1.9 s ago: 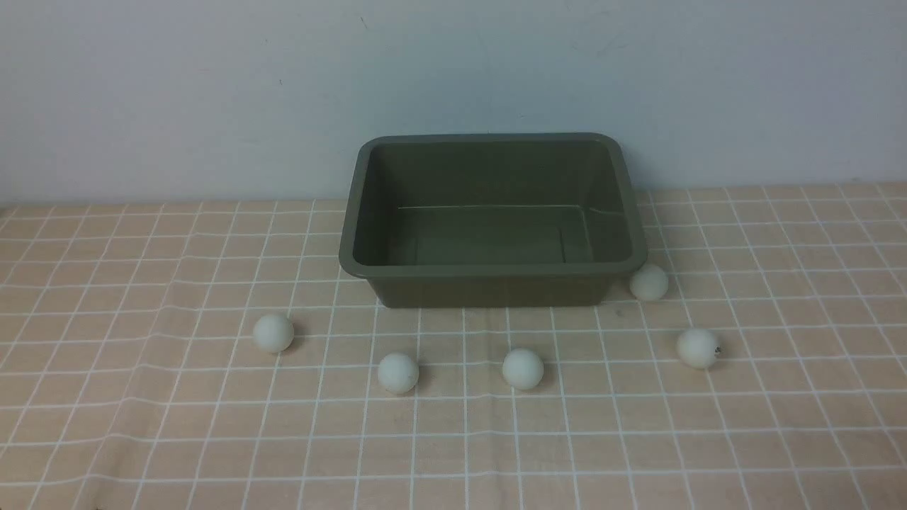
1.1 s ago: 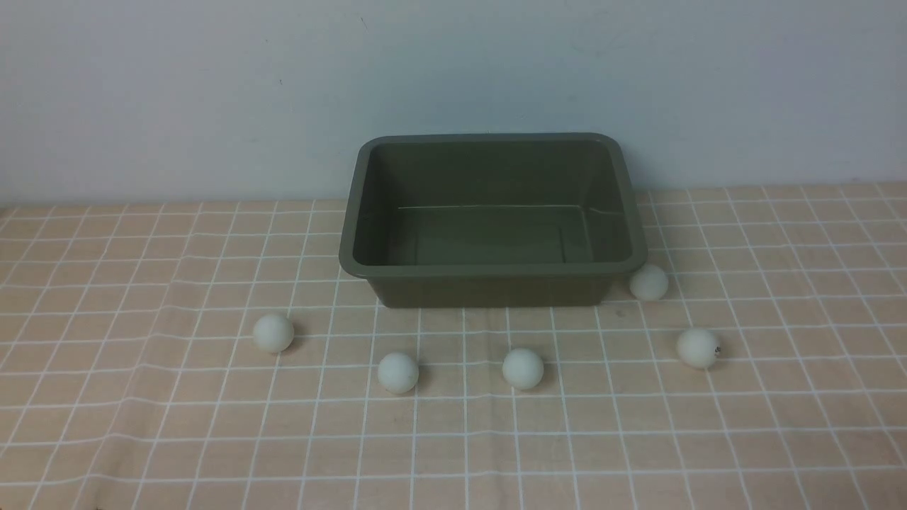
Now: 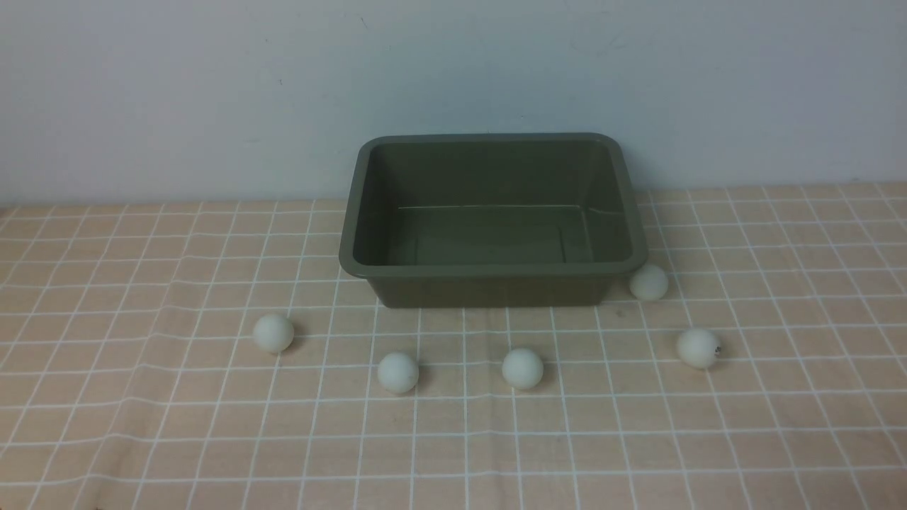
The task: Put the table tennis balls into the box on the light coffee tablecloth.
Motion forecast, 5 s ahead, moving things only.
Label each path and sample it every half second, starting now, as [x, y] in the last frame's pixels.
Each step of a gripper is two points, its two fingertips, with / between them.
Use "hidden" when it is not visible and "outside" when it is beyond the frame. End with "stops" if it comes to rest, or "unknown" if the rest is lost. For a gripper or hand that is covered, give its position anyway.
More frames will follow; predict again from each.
robot's left gripper: outside outside outside outside outside outside outside [16, 485]/[95, 480] outside/[57, 437] outside/[43, 425] [13, 457]/[58, 433]

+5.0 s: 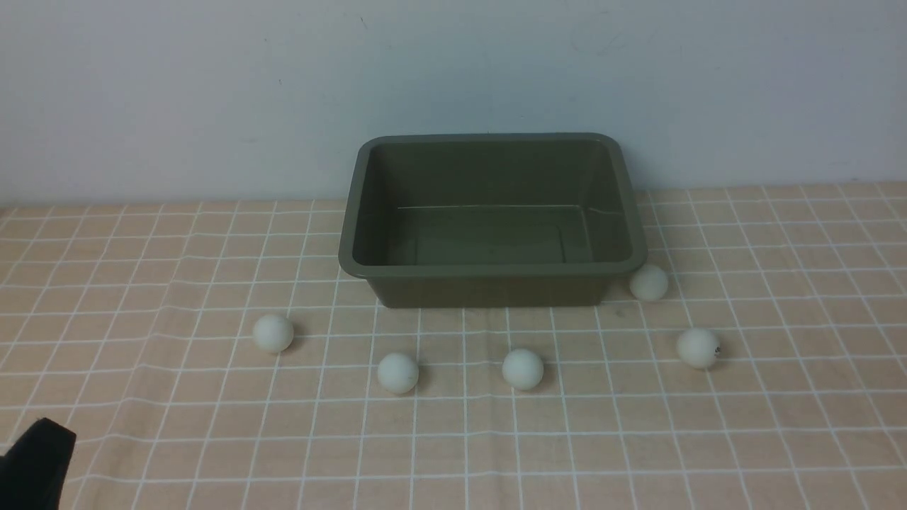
white table tennis ball with logo: [699, 348] [699, 348] [699, 348] [699, 348] [699, 348] [699, 348] [699, 348] [699, 348] [702, 329] [689, 210] [615, 217]
robot's left gripper: [13, 457]/[58, 433] [26, 422]/[100, 426] [130, 315]/[202, 343] [197, 297]/[251, 329] [207, 302]/[259, 333] stops
robot's right gripper: outside outside outside [848, 285]/[876, 265] [745, 317]/[773, 298] [703, 309]/[730, 294] [695, 337]/[723, 322] [673, 348]/[709, 327] [684, 349]/[711, 333] [664, 219]/[693, 204] [594, 215]/[619, 206]

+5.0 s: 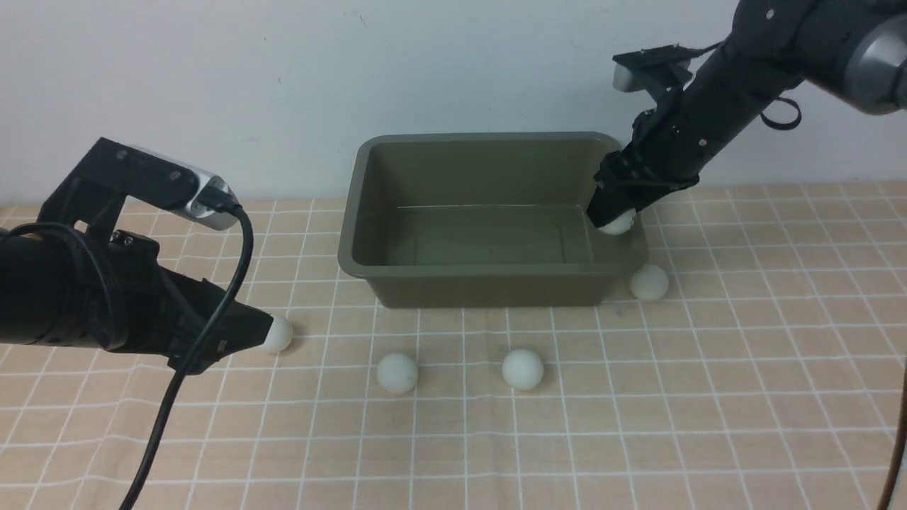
white table tennis ball with logo: [615, 217] [544, 262] [447, 244] [406, 236] [405, 244] [406, 254] [407, 255] [408, 251] stops
robot's right gripper: [594, 215]/[619, 206] [601, 191]/[637, 174] [695, 141]/[717, 115] [690, 197]/[710, 176] [685, 228]/[700, 213] [736, 200]/[752, 177] [699, 225]/[710, 199] [677, 260]/[693, 231] [670, 277]/[688, 247] [650, 289]/[668, 260] [639, 295]/[657, 270]

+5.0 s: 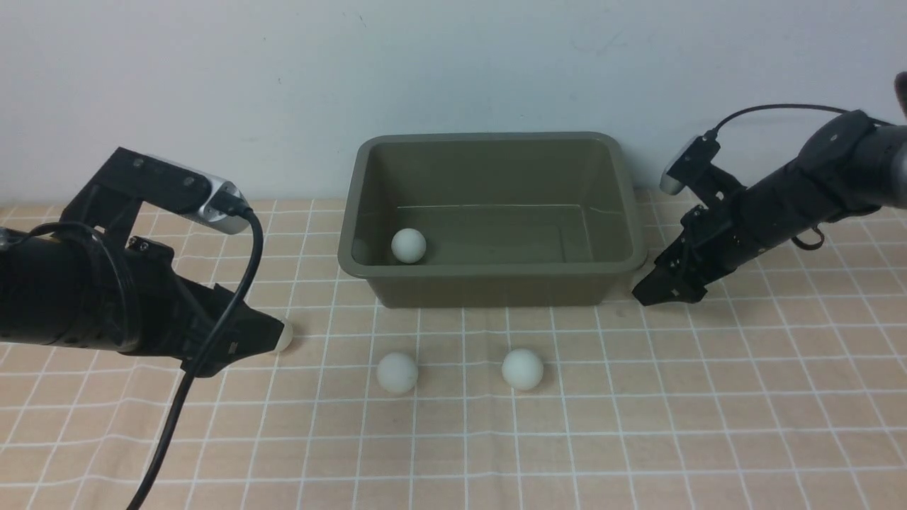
white table tennis ball: [649, 282] [692, 200] [585, 186] [556, 254] [523, 222] [501, 203] [515, 207] [532, 205] [538, 203] [528, 206] [519, 208]
robot's left gripper: [224, 310]/[274, 338] [224, 310]/[274, 338] [224, 310]/[274, 339] [225, 311]/[274, 340] [223, 304]/[273, 332] [226, 298]/[276, 325] [247, 314]/[289, 335] [234, 294]/[276, 310] [270, 338]/[304, 352] [265, 227]/[291, 241] [408, 194]/[426, 209]
robot's right gripper: [639, 295]/[657, 270] [677, 217]/[695, 199] [574, 200]/[589, 184] [591, 137]/[619, 110] outside outside outside outside outside outside outside

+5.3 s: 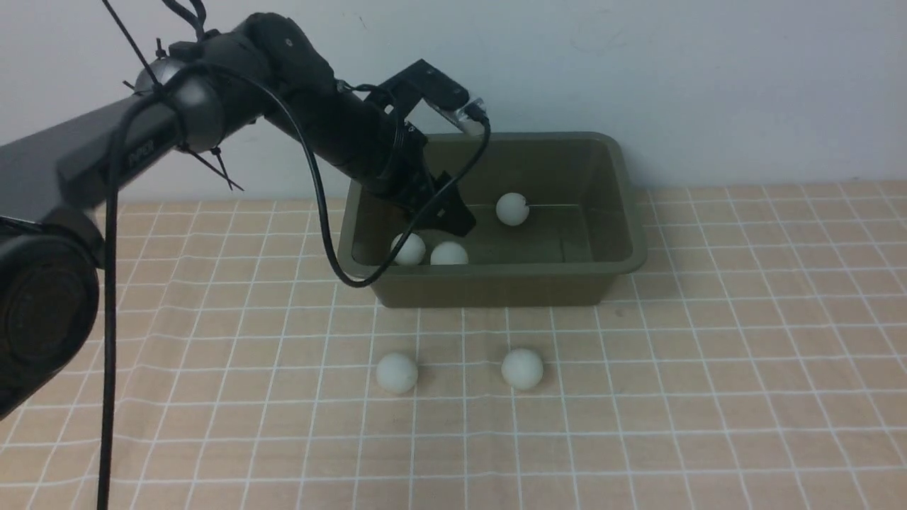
white table tennis ball: [449, 259] hidden [462, 281] [442, 281] [437, 280] [437, 278] [447, 277] [454, 276] stops
robot's left gripper: [443, 203]/[468, 231] [390, 100]/[427, 122] [305, 16]/[352, 44] [235, 46]/[285, 82] [242, 127]/[289, 160] [291, 187]/[334, 212] [294, 188]/[337, 212] [306, 189]/[349, 212] [320, 192]/[362, 216] [377, 249]/[420, 274] [374, 273]/[419, 291]

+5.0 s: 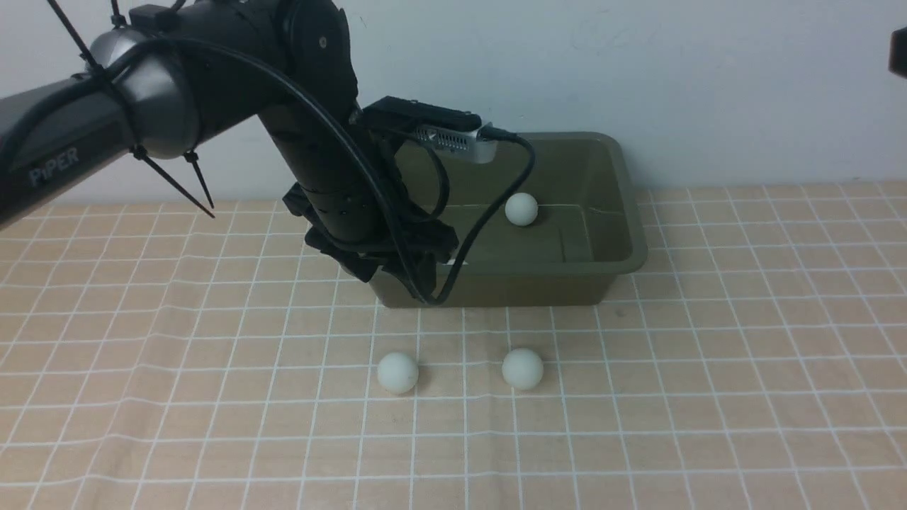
white table tennis ball: [398, 373] [398, 373] [398, 373] [398, 373] [398, 373] [398, 373] hidden hidden hidden hidden [432, 193]
robot's left gripper: [374, 273]/[419, 291] [374, 256]/[416, 273] [298, 291]/[343, 313] [355, 321]/[397, 333] [366, 345]/[422, 357] [371, 350]/[427, 361] [398, 358]/[452, 375] [400, 363]/[449, 379] [411, 322]/[442, 336] [415, 181]/[449, 200] [437, 175]/[466, 188]

